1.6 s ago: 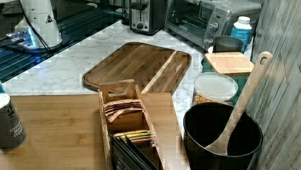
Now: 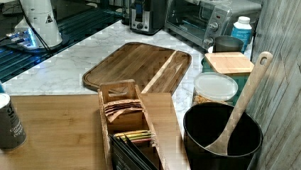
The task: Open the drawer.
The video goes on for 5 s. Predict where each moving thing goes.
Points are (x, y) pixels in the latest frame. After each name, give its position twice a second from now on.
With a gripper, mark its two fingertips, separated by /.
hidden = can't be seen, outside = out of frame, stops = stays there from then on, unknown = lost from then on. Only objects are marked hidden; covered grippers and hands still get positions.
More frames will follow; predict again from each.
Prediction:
black two-finger robot gripper: outside outside outside (105, 62)/(110, 49) (96, 76)/(101, 60) (92, 85)/(97, 67) (89, 90)/(96, 72) (85, 95)/(94, 78) (85, 97)/(95, 80) (84, 97)/(96, 82) (83, 97)/(97, 83)

